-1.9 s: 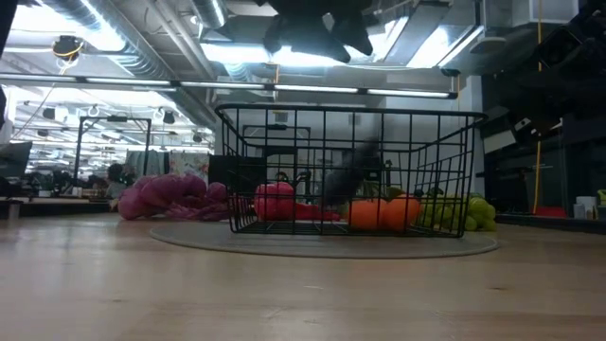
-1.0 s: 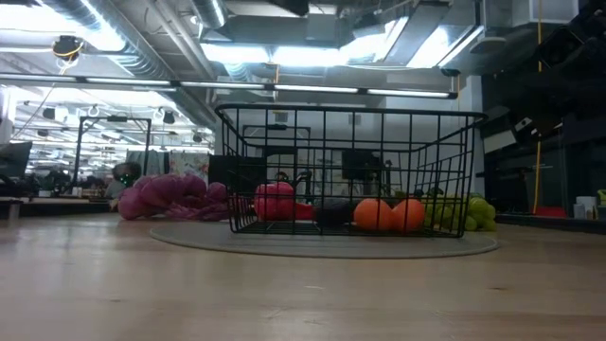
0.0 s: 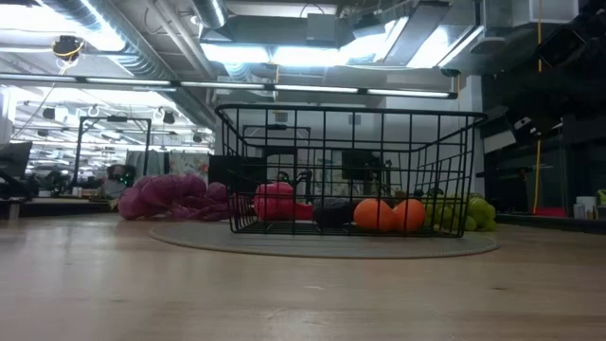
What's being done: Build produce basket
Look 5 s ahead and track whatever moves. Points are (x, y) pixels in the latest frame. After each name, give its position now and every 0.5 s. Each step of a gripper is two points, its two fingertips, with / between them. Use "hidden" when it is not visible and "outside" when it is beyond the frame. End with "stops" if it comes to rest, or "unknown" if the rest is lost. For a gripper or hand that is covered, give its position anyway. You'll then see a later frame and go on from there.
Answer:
pink peach with leaf: hidden hidden hidden hidden (38, 193) (28, 193) (24, 193) (17, 193) (28, 193) (55, 194) (82, 194)

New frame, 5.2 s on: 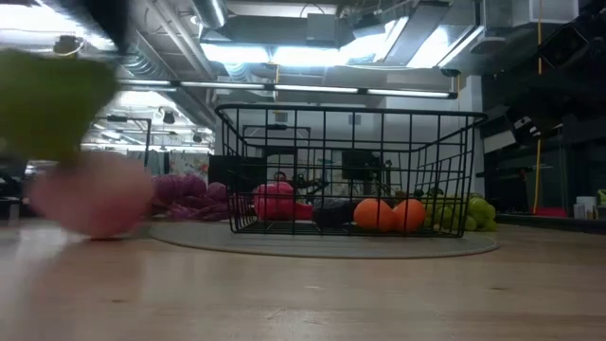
green pear: (45, 104) (127, 133) (209, 162) (291, 191) (275, 197) stops
robot's left gripper: (121, 64)/(121, 64) outside (300, 47)/(301, 47) (309, 78)/(311, 78) (309, 65)/(313, 65) (293, 41)/(297, 40) (219, 35)/(223, 33) (192, 161)/(194, 162) (130, 207)/(130, 207) (70, 205)/(70, 205) (67, 179)/(67, 179)

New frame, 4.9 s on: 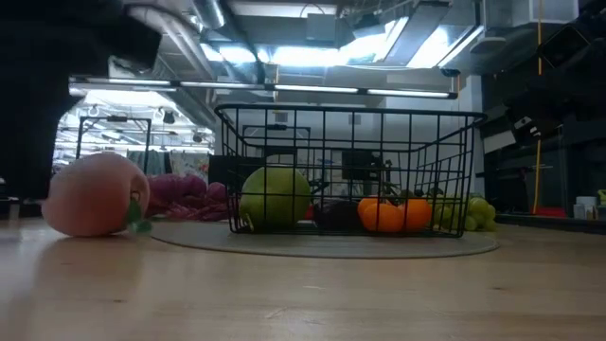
pink peach with leaf: (97, 194) (99, 194) (97, 193) (80, 192) (64, 194) (69, 193) (66, 193) (66, 193) (78, 193) (82, 193) (84, 192)
robot's left gripper: (36, 196)/(36, 196) (125, 168)/(125, 168) (103, 186)/(103, 186) (52, 151)/(52, 152) outside outside outside/(24, 182) outside/(35, 212) (28, 201)/(67, 207) (28, 195)/(65, 203) (34, 196)/(60, 202)

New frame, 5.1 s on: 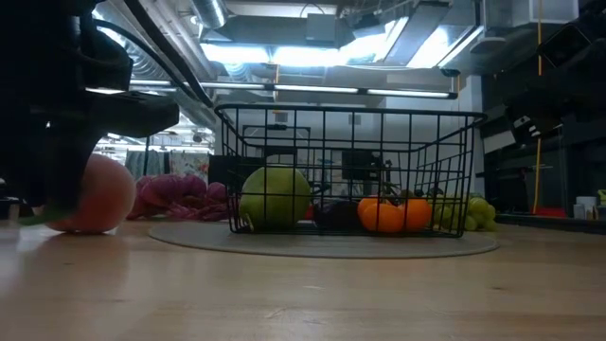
pink peach with leaf: (84, 192) (84, 192) (90, 191) (116, 186) (179, 189) (192, 187) (192, 188) (162, 190) (116, 192) (79, 190) (104, 193)
robot's left gripper: (36, 197)/(58, 201) (47, 200)/(48, 201) (48, 189)/(48, 189) (92, 118)/(92, 118) (131, 99)/(131, 99) (155, 89)/(161, 86) (266, 92)/(267, 92) (165, 176)/(165, 175) (96, 150)/(96, 150) (76, 136)/(76, 136) (74, 142)/(79, 145)

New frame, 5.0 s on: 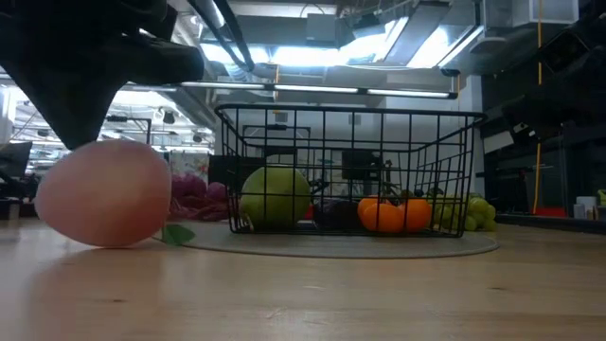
pink peach with leaf: (104, 193) (103, 194) (101, 196) (92, 195) (81, 194) (73, 193) stops
robot's left gripper: (74, 142)/(79, 145) (169, 120)/(174, 121) (229, 169)/(233, 169) (171, 179)/(175, 179) (48, 159)/(49, 159) (35, 137)/(35, 137) (37, 90)/(37, 90) outside/(5, 145) (43, 187)/(87, 186) outside/(27, 216) (31, 205)/(71, 208)

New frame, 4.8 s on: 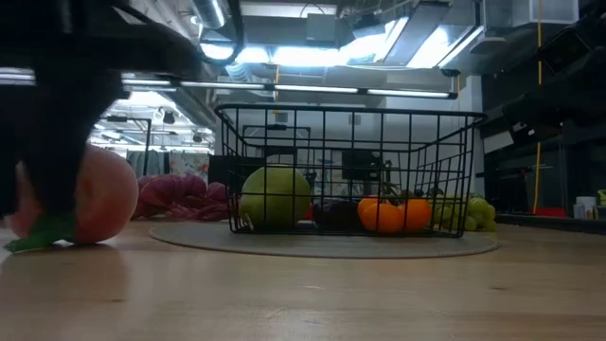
pink peach with leaf: (70, 193) (70, 193) (71, 193) (74, 193) (79, 193) (79, 193) (83, 193) stops
robot's left gripper: (4, 206)/(49, 209) (3, 193)/(42, 200) outside/(40, 205) (9, 207)/(49, 213) outside/(28, 243) outside/(27, 226) (7, 212)/(42, 217) (31, 208)/(56, 212) (34, 215)/(36, 215) (24, 177)/(24, 177) (47, 171)/(69, 174)

